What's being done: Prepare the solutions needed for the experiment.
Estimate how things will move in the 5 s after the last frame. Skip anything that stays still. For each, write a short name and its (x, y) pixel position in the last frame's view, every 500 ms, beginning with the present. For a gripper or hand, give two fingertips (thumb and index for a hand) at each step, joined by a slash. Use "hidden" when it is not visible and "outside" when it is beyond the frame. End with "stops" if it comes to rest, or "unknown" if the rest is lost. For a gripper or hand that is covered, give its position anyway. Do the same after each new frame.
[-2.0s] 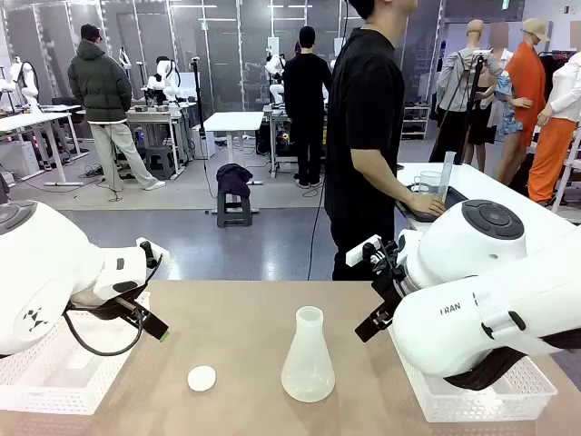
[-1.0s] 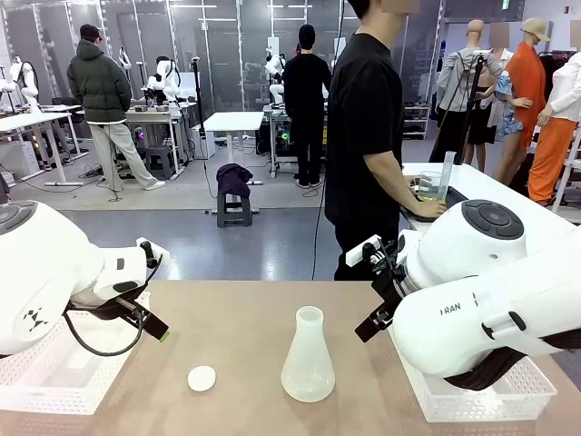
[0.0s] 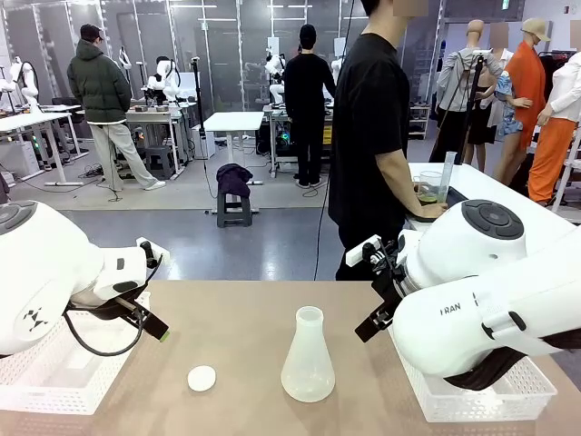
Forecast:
hand on the left: (441, 205)/(448, 209) (441, 205)/(448, 209) (441, 205)/(448, 209) (441, 205)/(448, 209) outside outside outside (439, 206)/(447, 212) (439, 206)/(447, 212) (445, 199)/(450, 206) (437, 186)/(442, 195)
hand on the right: (414, 190)/(419, 184) (414, 190)/(419, 184) (414, 190)/(419, 184) (414, 190)/(419, 184) outside outside outside (414, 190)/(419, 184) (414, 189)/(419, 184) (412, 183)/(418, 176) (413, 177)/(420, 172)
robot's left gripper: (163, 337)/(134, 317) (163, 337)/(134, 317) (163, 337)/(134, 317) (164, 335)/(134, 315) (153, 305)/(122, 288) (141, 279)/(109, 258) (145, 279)/(113, 262) (147, 246)/(132, 258) (144, 234)/(135, 255) (140, 237)/(136, 261) (124, 227)/(139, 259)
robot's right gripper: (394, 312)/(363, 336) (394, 312)/(363, 336) (394, 312)/(363, 336) (395, 309)/(364, 332) (416, 276)/(382, 299) (425, 251)/(387, 279) (427, 250)/(388, 273) (419, 257)/(382, 252) (415, 259)/(380, 250) (411, 266)/(380, 247) (401, 258)/(386, 224)

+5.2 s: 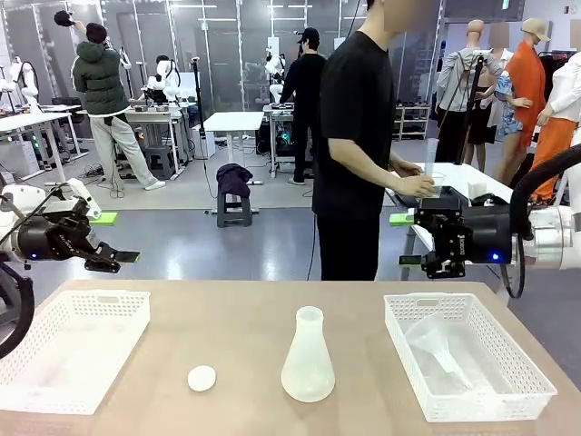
plastic graduated cylinder: (429, 170) (365, 173) (304, 183) (257, 192) (246, 204) (244, 222) (235, 227) (226, 232) (219, 236) stops
clear plastic beaker: (430, 186) (415, 184) (361, 192) (309, 203) (305, 221) (320, 250) (313, 253) (306, 256) (300, 258) stops
hand on the left: (430, 180)/(436, 189) (367, 182)/(371, 190) (307, 193)/(309, 202) (263, 205)/(261, 213) (253, 217)/(249, 225) (253, 236)/(245, 248) (245, 241)/(237, 253) (236, 247)/(230, 258) (230, 251)/(224, 263) stops
hand on the right: (414, 175)/(422, 172) (407, 171)/(416, 168) (364, 174)/(375, 174) (318, 183)/(331, 185) (316, 198)/(328, 200) (333, 223)/(344, 231) (325, 226)/(336, 232) (317, 228)/(329, 234) (310, 230)/(322, 235) stops
robot's right gripper: (398, 259)/(390, 220) (400, 269)/(394, 229) (400, 269)/(394, 230) (401, 275)/(389, 242) (416, 280)/(398, 280) (420, 280)/(402, 284) (421, 276)/(407, 284) (427, 278)/(435, 300) (429, 281)/(442, 303) (424, 292)/(441, 313) (423, 309)/(444, 324)

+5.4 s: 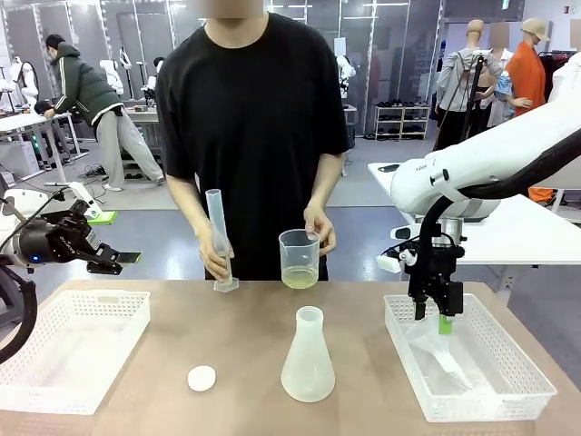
clear plastic funnel: (436, 343) (436, 343) (435, 342) (435, 337) (433, 312) (440, 269) (449, 223) (447, 229) (447, 226) (397, 232) (347, 238)
plastic graduated cylinder: (221, 241) (231, 240) (238, 239) (238, 238) (236, 237) (231, 236) (224, 234) (226, 235) (231, 235) (234, 236) (236, 236)
clear plastic beaker: (300, 259) (307, 262) (312, 260) (310, 257) (307, 256) (299, 255) (290, 254) (291, 255) (298, 254) stops
hand on the left: (232, 254)/(226, 266) (242, 253)/(237, 262) (251, 253)/(244, 261) (251, 252)/(244, 260) (249, 251)/(243, 259) (244, 250)/(236, 257) (238, 249)/(229, 254) (239, 249)/(230, 255) (244, 250)/(237, 256) (246, 250)/(239, 257) (248, 250)/(242, 257)
hand on the right: (309, 230)/(321, 235) (317, 233)/(330, 239) (322, 231)/(335, 236) (320, 228)/(333, 233) (317, 226)/(330, 233) (310, 226)/(322, 233) (302, 226)/(312, 233) (304, 226)/(314, 233) (310, 225)/(320, 233) (312, 225)/(323, 233) (314, 225)/(325, 233)
robot's right gripper: (422, 321)/(445, 334) (433, 331)/(446, 338) (436, 332)/(440, 335) (440, 331)/(441, 332) (437, 311)/(438, 312) (439, 256)/(440, 258) (448, 223)/(448, 225) (446, 227)/(447, 229) (446, 226)/(447, 228) (387, 234)/(388, 236) (342, 241)/(343, 244)

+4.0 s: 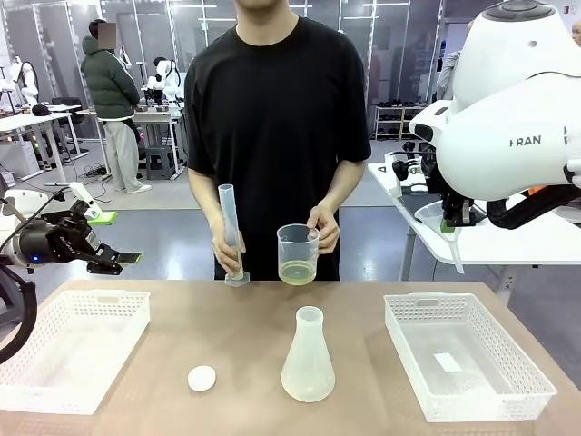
clear plastic funnel: (447, 226) (397, 232) (347, 238) (313, 244) (304, 249) (307, 259) (308, 271) (306, 282) (305, 289) (306, 296) (310, 302)
hand on the right: (310, 225)/(320, 233) (312, 225)/(323, 233) (314, 225)/(325, 233) (316, 225)/(327, 233) (317, 225)/(329, 233) stops
robot's right gripper: (446, 226)/(447, 228) (387, 234)/(388, 236) (342, 241)/(343, 244) (319, 249)/(320, 252) (313, 257)/(314, 260) (317, 267)/(318, 269) (316, 278)/(317, 281) (313, 290)/(314, 293) (313, 298)/(314, 301) (313, 306)/(314, 308) (313, 303)/(317, 315)

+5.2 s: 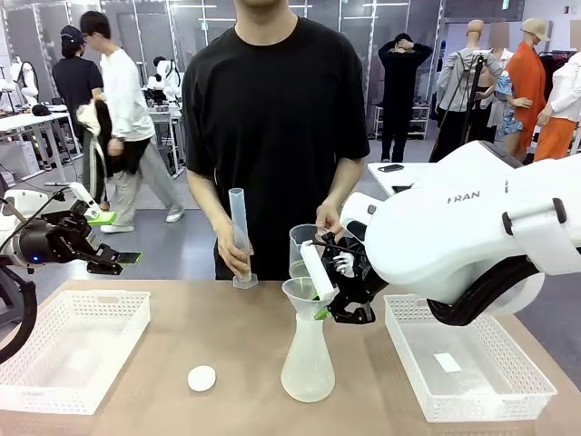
plastic graduated cylinder: (241, 239) (241, 239) (241, 240) (241, 241) (241, 243) (245, 245) (249, 247) (252, 249) stops
clear plastic beaker: (310, 254) (310, 254) (312, 255) (315, 256) (318, 256) (328, 253) (339, 251) (346, 250) (348, 254) stops
hand on the left: (252, 253)/(247, 259) (252, 253)/(247, 259) (253, 252)/(247, 260) (253, 252)/(247, 261) (253, 252)/(247, 263) (251, 247)/(246, 260) (248, 242)/(244, 258) (247, 238)/(243, 256) (246, 237)/(243, 256) stops
hand on the right: (320, 227)/(333, 232) (320, 227)/(333, 232) (322, 226)/(332, 234) (323, 225)/(330, 236) (324, 223)/(329, 239) (333, 221)/(340, 231) (342, 218)/(351, 223) (345, 218)/(356, 220) (340, 223)/(353, 224) (336, 227)/(350, 227) (334, 226)/(348, 225)
robot's right gripper: (312, 299)/(319, 318) (313, 300)/(320, 319) (312, 300)/(319, 319) (311, 292)/(320, 320) (330, 274)/(340, 305) (388, 262)/(394, 288) (408, 265)/(410, 288) (413, 272)/(412, 292) (451, 294)/(438, 292) (435, 300)/(426, 281) (427, 300)/(420, 278)

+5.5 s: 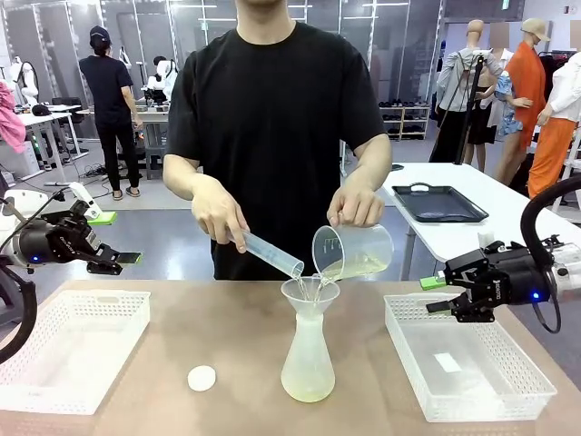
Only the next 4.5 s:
plastic graduated cylinder: (255, 246) (254, 243) (255, 240) (256, 239) (253, 242) (238, 244) (226, 242) (217, 238) (223, 236) (263, 230)
clear plastic beaker: (352, 253) (351, 251) (349, 249) (348, 249) (346, 242) (332, 252) (323, 258) (319, 251) (327, 248) (372, 246)
hand on the left: (249, 231)/(243, 251) (249, 226)/(243, 247) (251, 223)/(245, 244) (252, 223)/(246, 245) (249, 228)/(243, 252) (243, 243)/(236, 259) (238, 247)/(229, 257) (230, 243)/(221, 254) (232, 238)/(228, 250) (260, 229)/(269, 239)
hand on the right: (332, 224)/(346, 223) (324, 226)/(336, 223) (317, 227)/(327, 223) (316, 227)/(326, 223) (334, 207)/(346, 211) (338, 216)/(349, 225) (331, 228)/(340, 234) (325, 222)/(335, 226) (331, 219)/(342, 222) (369, 219)/(382, 220)
robot's right gripper: (428, 309)/(422, 285) (428, 310)/(423, 286) (428, 310)/(423, 286) (428, 310)/(423, 286) (428, 310)/(423, 286) (428, 310)/(423, 286) (428, 310)/(423, 286) (422, 300)/(415, 277) (395, 283)/(380, 269) (382, 282)/(360, 278)

